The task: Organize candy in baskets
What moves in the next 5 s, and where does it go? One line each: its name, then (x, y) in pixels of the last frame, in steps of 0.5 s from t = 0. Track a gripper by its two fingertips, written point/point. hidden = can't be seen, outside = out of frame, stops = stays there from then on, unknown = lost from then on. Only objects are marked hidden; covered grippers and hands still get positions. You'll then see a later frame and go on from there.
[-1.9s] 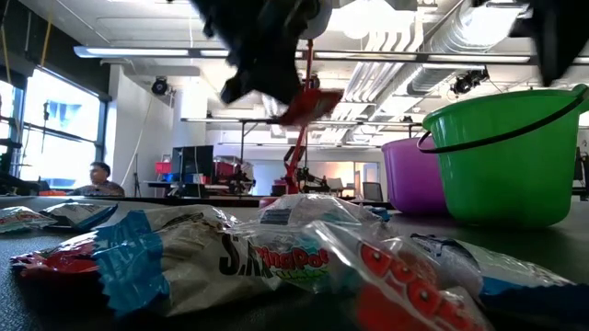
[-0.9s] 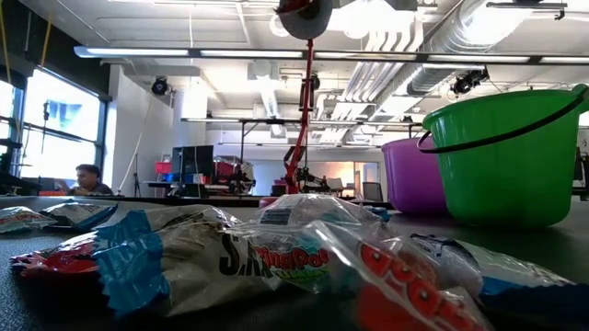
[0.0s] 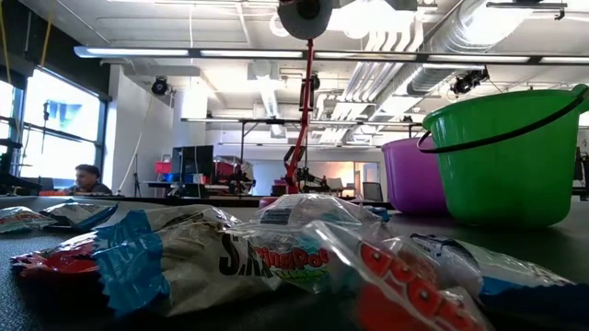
left gripper: outside outside outside outside outside outside outside outside (75, 141)/(86, 134) (10, 201)/(26, 198) (18, 206)/(38, 205)

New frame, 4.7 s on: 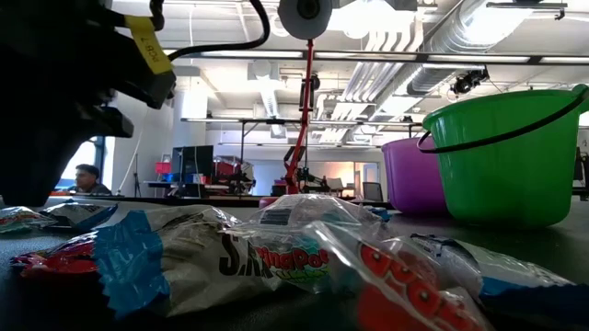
blue and white candy packet: (79, 215) (79, 215) (87, 214) (85, 213) (87, 212) (89, 209) (147, 150) (247, 53) hidden hidden hidden
left gripper: (17, 206)/(37, 205) (18, 206)/(39, 205) (92, 206)/(105, 204) (105, 212)/(121, 209) (101, 226)/(122, 221) (110, 226)/(124, 222) (168, 160)/(176, 157) (255, 55)/(263, 51) outside outside outside

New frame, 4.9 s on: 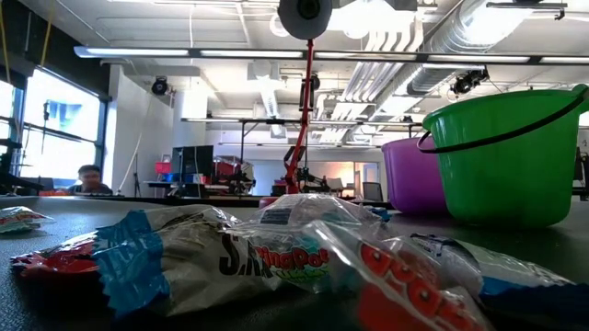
blue and white candy packet: hidden hidden hidden hidden hidden hidden hidden (397, 58) (401, 76) (424, 67) (454, 40)
right gripper: outside outside outside outside outside outside outside (392, 67)/(399, 70) (396, 82)/(403, 84) (423, 73)/(429, 75) (462, 42)/(469, 42)

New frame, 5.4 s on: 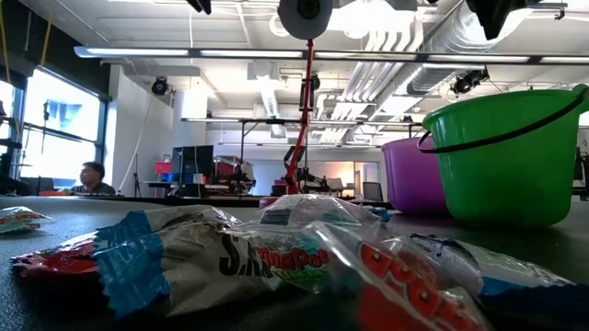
blue and white candy packet: (366, 218) (366, 218) (366, 218) (366, 218) (366, 218) (366, 218) (368, 219) (369, 215) (361, 164) (380, 90) (453, 91)
left gripper: (199, 12)/(208, 14) (217, 6)/(225, 2) outside outside outside outside outside outside outside outside outside
right gripper: (487, 39)/(494, 38) (421, 63)/(429, 63) (379, 137)/(387, 137) (342, 171)/(357, 171) (335, 182)/(355, 183) (336, 200)/(356, 204) (348, 223)/(370, 226) (356, 219)/(369, 222) (351, 169)/(359, 170) (367, 97)/(375, 99) (434, 100)/(443, 101)

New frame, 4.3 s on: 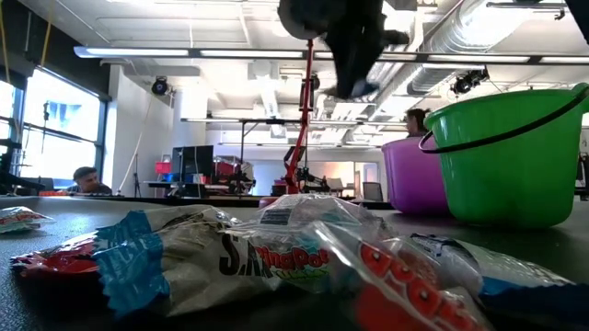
blue and white candy packet: (351, 90) (424, 90) (497, 91) hidden hidden hidden hidden hidden hidden hidden hidden
green bucket: (508, 157) (508, 157) (508, 157) (508, 157) (501, 156) (491, 156) (493, 158) (503, 159) stops
right gripper: (341, 97)/(348, 98) (408, 99)/(416, 100) (475, 101)/(484, 102) (473, 97)/(482, 97) (405, 123)/(420, 129) (350, 149)/(370, 162) (343, 133)/(363, 149) (349, 109)/(368, 127) (337, 84)/(358, 106) (336, 113)/(356, 129) (338, 156)/(358, 163)

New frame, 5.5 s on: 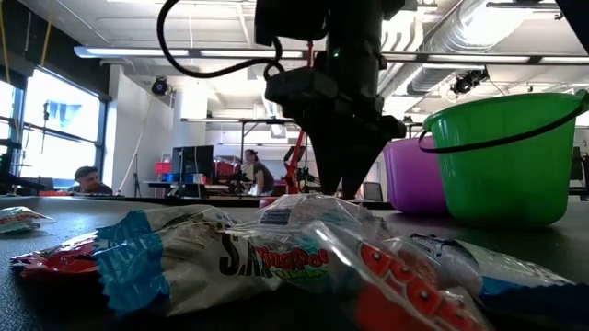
blue and white candy packet: hidden hidden hidden (351, 85) (380, 21) (468, 61) (525, 91) hidden hidden hidden hidden
right gripper: (329, 196)/(348, 200) (332, 212)/(346, 214) (337, 195)/(346, 197) (344, 92)/(352, 93) (375, 29)/(383, 31) (458, 67)/(467, 68) (502, 92)/(513, 91) outside outside outside outside

